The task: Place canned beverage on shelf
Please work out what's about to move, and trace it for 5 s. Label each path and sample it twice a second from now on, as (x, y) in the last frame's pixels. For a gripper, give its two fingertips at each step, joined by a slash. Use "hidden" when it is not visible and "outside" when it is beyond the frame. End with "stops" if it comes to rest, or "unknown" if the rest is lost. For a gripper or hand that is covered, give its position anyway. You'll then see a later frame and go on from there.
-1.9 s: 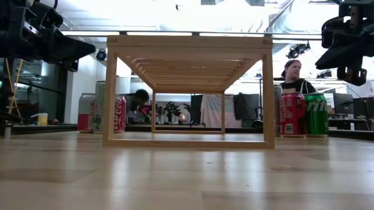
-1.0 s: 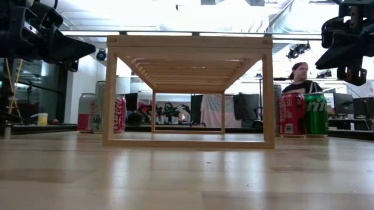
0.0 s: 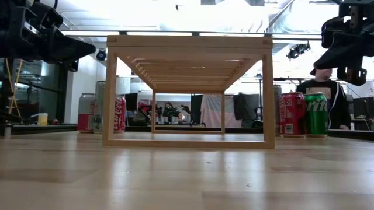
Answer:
robot's left gripper: (96, 49)/(96, 49) (97, 45)/(97, 45) (106, 38)/(106, 30) (104, 54)/(117, 54) (103, 78)/(117, 75) (109, 81)/(123, 78) (110, 79)/(123, 76) (109, 78)/(125, 76) (103, 83)/(120, 82) (104, 88)/(123, 85) (101, 95)/(120, 93)

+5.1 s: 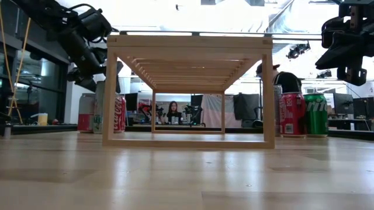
tall pale green can: (103, 107) (105, 104) (110, 91) (124, 61) (142, 42) (151, 48) (159, 52) (160, 53) stops
robot's left gripper: (101, 94)/(120, 93) (104, 92)/(116, 91) (108, 82)/(119, 78) (116, 42)/(126, 37) (150, 32)/(159, 29) (163, 41)/(172, 37) (161, 53)/(170, 48) (164, 51)/(172, 47) (165, 50)/(173, 45) (163, 46)/(171, 41) (163, 45)/(172, 39)

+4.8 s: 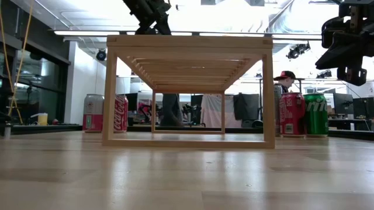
robot's left gripper: (163, 45)/(172, 40) (163, 40)/(171, 34) (163, 21)/(171, 13) outside outside outside outside outside outside outside outside
robot's right gripper: (317, 67)/(317, 68) (317, 67)/(317, 68) (317, 67)/(317, 68) (317, 67)/(317, 68) (317, 67)/(317, 68) (317, 67)/(317, 68) (317, 67)/(317, 68) (315, 68)/(315, 69) (284, 28)/(284, 30) outside/(264, 0) (255, 27)/(256, 27)

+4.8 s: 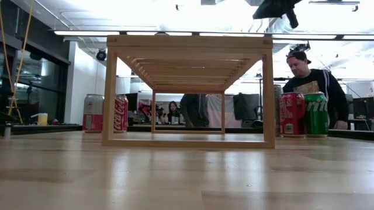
tall silver can: (273, 110) (273, 110) (273, 110) (273, 110) (273, 110) (272, 103) (268, 85) (265, 66) (249, 42) (216, 15) (189, 6)
robot's right gripper: (251, 19)/(252, 20) (259, 45)/(265, 47) (258, 71)/(277, 72) (262, 85)/(282, 83) (260, 86)/(280, 87) (260, 93)/(280, 93) (264, 94)/(281, 94) (265, 73)/(278, 74) (250, 16)/(260, 22) outside/(227, 7) outside

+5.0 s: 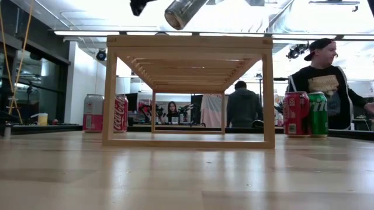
tall silver can: (189, 6) (184, 4) (179, 1) (176, 0) (175, 0) (171, 1) (168, 1) (180, 7) (182, 9) (201, 10) (200, 18)
robot's left gripper: outside outside outside outside outside outside outside (182, 1)/outside (183, 2)/outside (171, 10)/outside outside
robot's right gripper: outside outside outside outside outside outside/(224, 5) outside outside outside outside outside/(199, 7)

